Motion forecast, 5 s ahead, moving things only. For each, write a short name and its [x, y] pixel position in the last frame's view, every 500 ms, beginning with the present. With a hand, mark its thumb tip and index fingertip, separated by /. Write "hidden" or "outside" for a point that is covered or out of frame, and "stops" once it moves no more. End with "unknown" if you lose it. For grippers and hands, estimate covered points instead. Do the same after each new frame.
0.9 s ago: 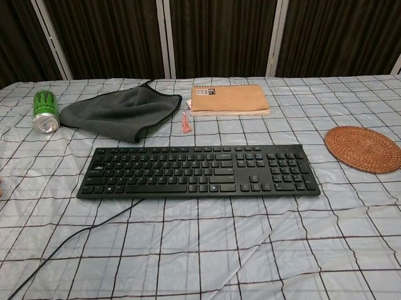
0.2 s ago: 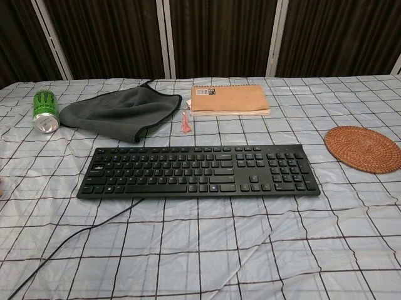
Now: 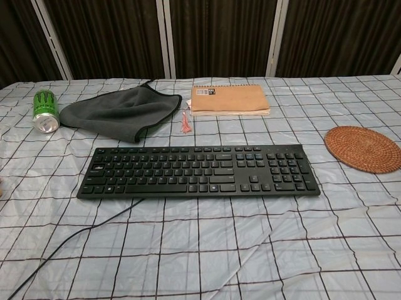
left robot hand: outside [4, 108]/[29, 85] [59, 128]/[94, 117] [85, 143]/[115, 135] [97, 151]/[124, 143] [102, 153]/[128, 146] [105, 157]/[130, 149] [105, 158]/[130, 150] [102, 160]/[127, 151] [101, 162]/[127, 153] [103, 149]/[130, 139]

